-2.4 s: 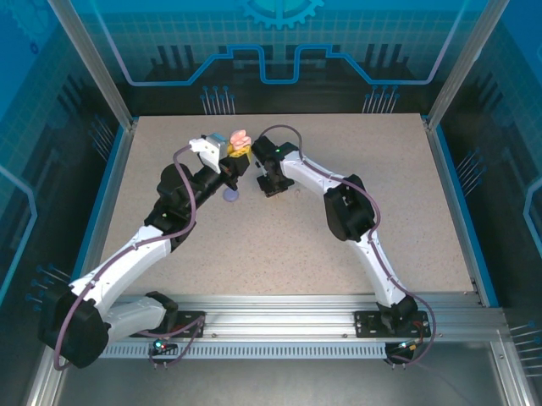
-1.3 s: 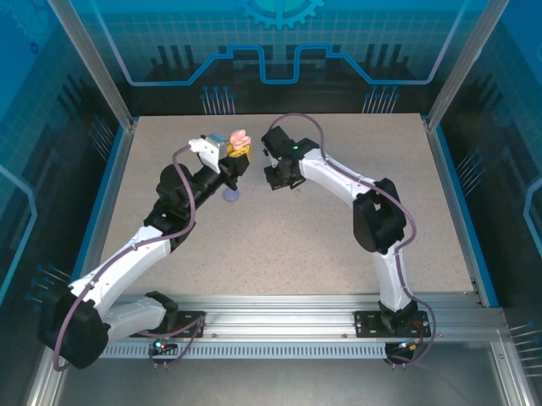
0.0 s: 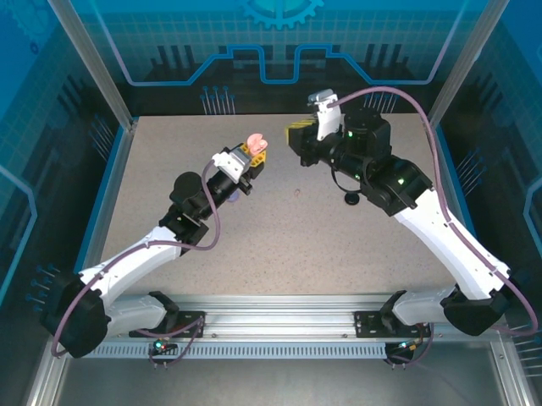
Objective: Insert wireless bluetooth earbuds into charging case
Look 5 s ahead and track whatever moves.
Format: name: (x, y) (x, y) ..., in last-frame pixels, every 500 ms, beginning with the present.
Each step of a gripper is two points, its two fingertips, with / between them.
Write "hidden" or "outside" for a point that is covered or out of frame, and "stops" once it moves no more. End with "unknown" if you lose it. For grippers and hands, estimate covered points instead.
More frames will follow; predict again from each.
pink earbud: (285, 138) (272, 143) hidden hidden hidden hidden hidden (260, 151) (256, 149) stops
robot's right gripper: (290, 126)/(293, 125) (269, 136)/(272, 134) (260, 139)/(262, 137) (260, 143)/(262, 142) (264, 141)/(266, 140) (263, 145)/(264, 144) (260, 142)/(276, 132) (307, 116)/(327, 118) (299, 173)/(314, 177) (293, 182)/(305, 184) (293, 189)/(302, 190)

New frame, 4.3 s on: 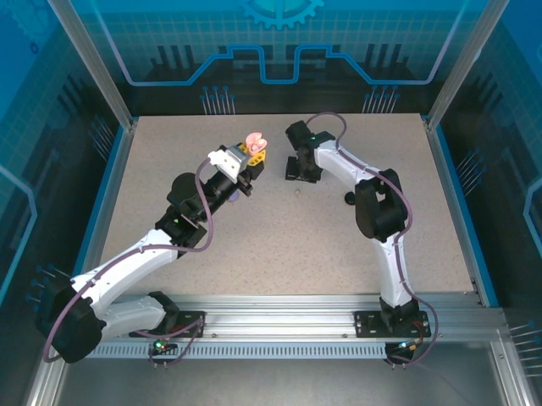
pink earbud charging case: (256, 143) (256, 143) (256, 143) (256, 143) (256, 143) (256, 143) (256, 143) (258, 145) (263, 147) (270, 148) (273, 148)
pink earbud: (254, 148) (254, 148) (254, 148) (254, 148) (254, 148) (254, 148) (255, 148) (256, 149) (261, 151) (267, 153) (269, 153)
pink earbud: (297, 193) (297, 193) (297, 193) (297, 193) (297, 193) (297, 194) hidden hidden hidden (287, 138) (280, 144)
robot's left gripper: (254, 143)/(260, 147) (254, 143)/(260, 147) (254, 143)/(260, 147) (254, 143)/(260, 147) (254, 143)/(261, 147) (255, 143)/(261, 147) (255, 143)/(261, 147) (256, 144)/(262, 148) (261, 147)/(267, 152) (271, 147)/(276, 152) (272, 147)/(277, 152)
robot's right gripper: (293, 177)/(305, 179) (293, 187)/(303, 188) (293, 190)/(302, 190) (295, 190)/(302, 190) (295, 190)/(302, 191) (296, 193)/(298, 193) (297, 186)/(299, 186) (307, 140)/(309, 141) (308, 121)/(310, 121) (292, 125)/(294, 124) (285, 131)/(287, 130)

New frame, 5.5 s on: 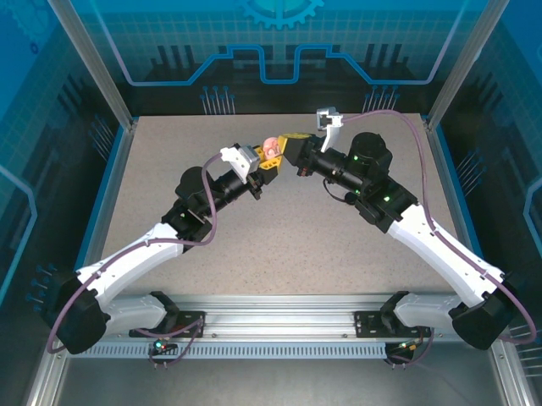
pink earbud charging case: (273, 148) (273, 149) (273, 150) (273, 148) (272, 147) (277, 149) (282, 151) (287, 153) (291, 155) (292, 156) (295, 162)
pink earbud: (269, 153) (269, 154) (269, 155) (269, 153) (269, 152) (275, 154) (280, 155) (285, 156) (289, 159) (290, 160) hidden
pink earbud: (278, 147) (277, 148) (276, 150) (277, 149) (276, 149) (281, 151) (287, 152) (292, 154) (296, 156) (298, 157) hidden
robot's left gripper: (272, 147)/(278, 153) (273, 148)/(278, 153) (272, 148)/(278, 154) (272, 147)/(278, 152) (272, 146)/(278, 151) (272, 146)/(278, 151) (277, 146)/(282, 152) (286, 152)/(291, 157) (291, 154)/(295, 159) stops
robot's right gripper: (283, 136)/(284, 136) (283, 137)/(284, 137) (281, 140)/(282, 139) (278, 143)/(286, 140) (282, 132)/(298, 128) (294, 133)/(312, 132) (310, 117)/(331, 121) (307, 108)/(329, 114) (291, 115)/(311, 119) (282, 134)/(299, 136) (286, 144)/(303, 145)

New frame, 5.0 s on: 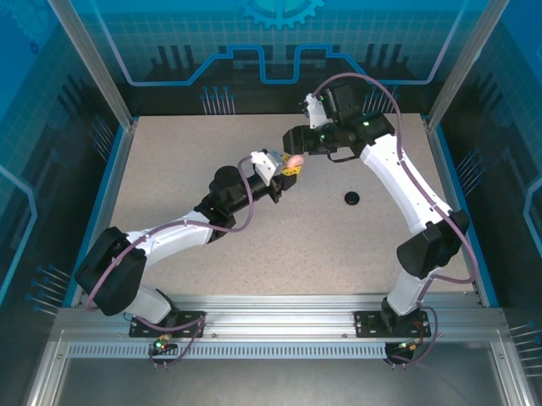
pink earbud charging case: (295, 162) (293, 162) (287, 167) hidden hidden hidden (304, 200) stops
robot's left gripper: (293, 158)/(298, 162) (292, 158)/(297, 162) (286, 165)/(291, 168) (286, 178)/(291, 179) (296, 188)/(301, 188) (307, 193)/(312, 192) (307, 199)/(312, 198) (300, 200)/(311, 198) (263, 189)/(289, 184) (220, 161)/(251, 163) (171, 191)/(205, 193)
robot's right gripper: (286, 144)/(303, 145) (303, 127)/(325, 131) (330, 164)/(354, 168) (340, 187)/(364, 192) (339, 189)/(368, 195) (339, 189)/(368, 196) (339, 189)/(368, 196) (340, 189)/(369, 196) (343, 185)/(372, 192) (362, 173)/(395, 180) (371, 191)/(403, 196)

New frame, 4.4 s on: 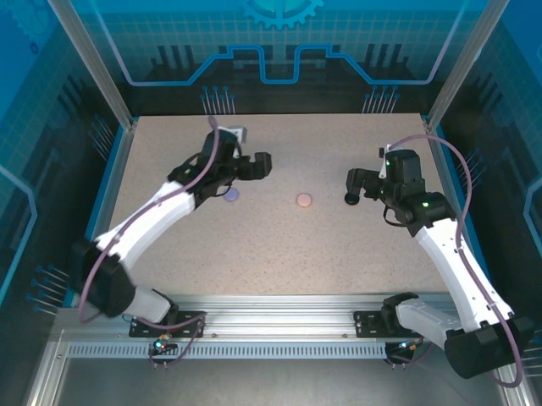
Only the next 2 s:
robot's left gripper: (233, 159)/(264, 159) (180, 185)/(214, 189) (167, 201)/(198, 199) (180, 193)/(208, 194) (178, 186)/(205, 187)
robot's right gripper: (356, 173)/(389, 181) (372, 189)/(404, 195) (365, 191)/(396, 195) (353, 193)/(381, 193) (352, 190)/(380, 189)

